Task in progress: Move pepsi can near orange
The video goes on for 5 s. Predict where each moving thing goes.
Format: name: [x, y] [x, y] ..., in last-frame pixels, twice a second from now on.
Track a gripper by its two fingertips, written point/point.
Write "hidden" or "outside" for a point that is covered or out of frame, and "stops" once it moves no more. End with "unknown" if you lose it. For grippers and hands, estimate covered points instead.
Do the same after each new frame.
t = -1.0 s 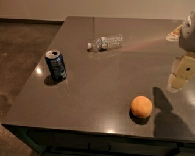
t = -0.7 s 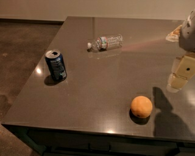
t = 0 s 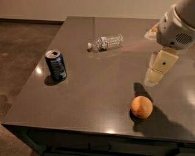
robot gripper: [148, 84]/[145, 36] [125, 78]/[127, 33] [103, 75]/[109, 33] [86, 74]/[94, 35] [75, 73]/[84, 38] [65, 74]/[75, 40] [59, 76]/[68, 42] [53, 77]/[63, 44] [49, 77]/[58, 46] [50, 73]/[57, 52] [53, 67]/[58, 53]

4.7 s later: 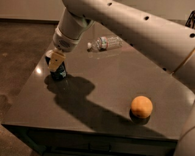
blue pepsi can: [56, 65] [59, 61] [68, 56] [80, 52] [93, 51] [105, 54] [114, 59] [121, 65] [126, 71] [128, 77] [129, 80]
robot gripper: [51, 70]/[56, 56] [53, 65]/[59, 52] [63, 60]/[68, 47] [76, 55]/[79, 42] [89, 56]/[92, 42] [101, 58]/[104, 44] [111, 63]/[114, 48] [119, 69]/[121, 53] [125, 76]/[126, 59] [127, 82]/[127, 64] [127, 85]/[128, 67]

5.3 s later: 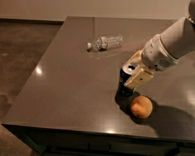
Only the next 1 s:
robot gripper: [126, 86]/[126, 67] [126, 86]/[126, 64] [127, 92]/[126, 58]

